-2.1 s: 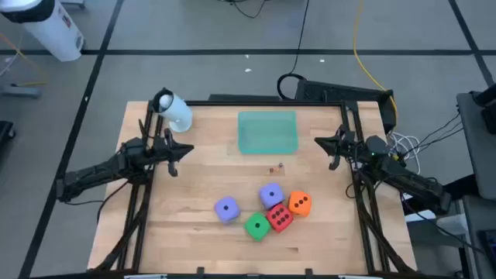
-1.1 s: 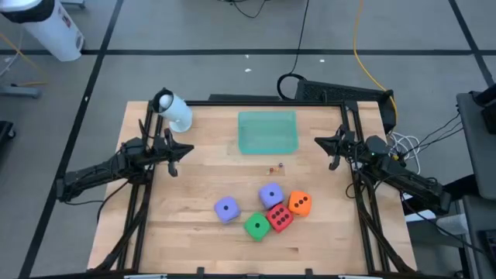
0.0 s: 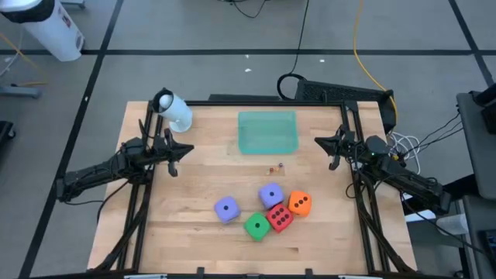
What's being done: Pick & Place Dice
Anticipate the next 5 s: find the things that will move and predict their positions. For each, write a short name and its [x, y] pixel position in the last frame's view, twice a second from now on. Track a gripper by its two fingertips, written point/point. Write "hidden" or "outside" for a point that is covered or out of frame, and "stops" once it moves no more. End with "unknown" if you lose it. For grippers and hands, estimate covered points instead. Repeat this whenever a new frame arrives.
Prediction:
robot's right gripper: [312, 142]/[312, 142] [312, 142]/[312, 142] [312, 142]/[312, 142] [312, 142]/[312, 142] [312, 142]/[312, 142] [312, 142]/[312, 142] [312, 142]/[312, 142] [312, 142]/[312, 142] [317, 136]/[317, 136] [311, 134]/[312, 132] [305, 159]/[305, 145]

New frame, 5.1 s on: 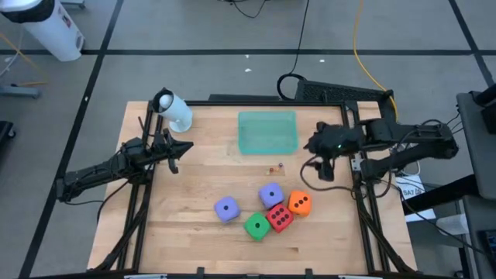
robot's right gripper: [304, 165]/[304, 150] [306, 193]/[306, 173] [302, 207]/[302, 185] [301, 210]/[303, 189] [301, 213]/[301, 193] [299, 209]/[300, 188] [299, 208]/[300, 187] [303, 211]/[304, 192] [302, 209]/[302, 189] [304, 203]/[303, 183] [304, 201]/[303, 180]

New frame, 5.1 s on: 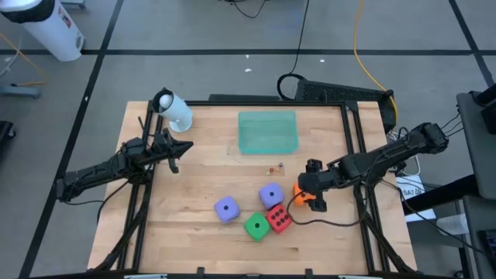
orange die: [304, 194] [304, 194] [302, 193] [293, 175] [285, 142] [284, 119] stops
robot's right gripper: [304, 202]/[302, 181] [306, 202]/[305, 182] [305, 201]/[304, 182] [302, 194]/[301, 176] [288, 144]/[288, 125] [286, 125]/[287, 109] [285, 127]/[286, 112] [287, 125]/[287, 107] [288, 125]/[288, 107] [274, 125]/[275, 109] [289, 141]/[290, 135]

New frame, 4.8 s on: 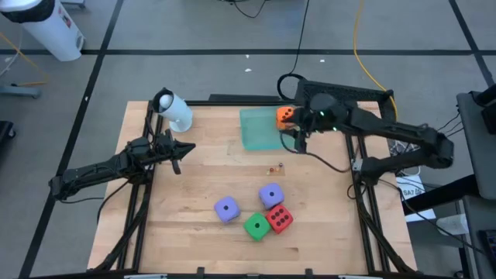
red die: [279, 219] [279, 219] [279, 219] [279, 219] [279, 219] [279, 219] [279, 219] [280, 219] [281, 220] [282, 220] [296, 214]
robot's right gripper: [281, 130]/[282, 122] [290, 154]/[291, 149] [288, 160]/[289, 155] [286, 154]/[287, 148] [282, 162]/[283, 155] [282, 193]/[280, 182] [276, 222]/[270, 200] [283, 224]/[272, 204] [283, 229]/[270, 210] [283, 228]/[272, 208] [300, 224]/[293, 204]

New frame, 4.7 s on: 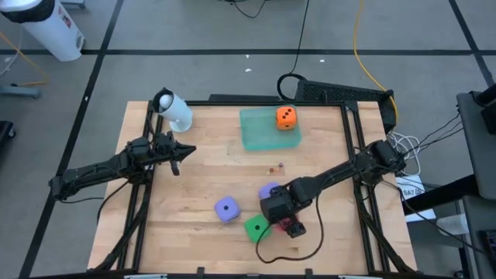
red die: [284, 219] [303, 212] [302, 202] [302, 193] [301, 189] [301, 190] [300, 190] [298, 187] [299, 183] [300, 180] [301, 179]
robot's right gripper: [291, 228]/[282, 208] [305, 216]/[300, 195] [300, 193]/[299, 173] [301, 197]/[305, 178] [304, 195]/[308, 176] [303, 195]/[307, 176] [303, 195]/[306, 177] [300, 191]/[302, 177] [300, 186]/[302, 169] [298, 182]/[300, 163] [302, 189]/[297, 169]

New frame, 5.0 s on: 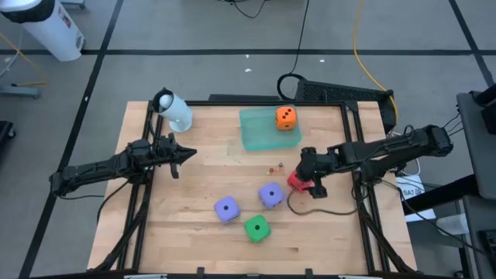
red die: [301, 179] [301, 180] [298, 179] [297, 178] [284, 156] [270, 129] [265, 120] stops
robot's left gripper: [197, 151]/[197, 152] [196, 149]/[197, 150] [196, 148]/[196, 149] [196, 148]/[196, 149] [196, 148]/[196, 149] [196, 148]/[196, 149] [196, 149]/[197, 150] [197, 149]/[197, 150] [199, 147]/[199, 148] [210, 141]/[211, 142] [234, 118]/[235, 119]
robot's right gripper: [302, 189]/[297, 169] [311, 189]/[300, 171] [309, 184]/[296, 167] [305, 184]/[292, 168] [292, 172]/[284, 152] [273, 130]/[272, 110] [267, 125]/[268, 107] [269, 132]/[267, 114] stops

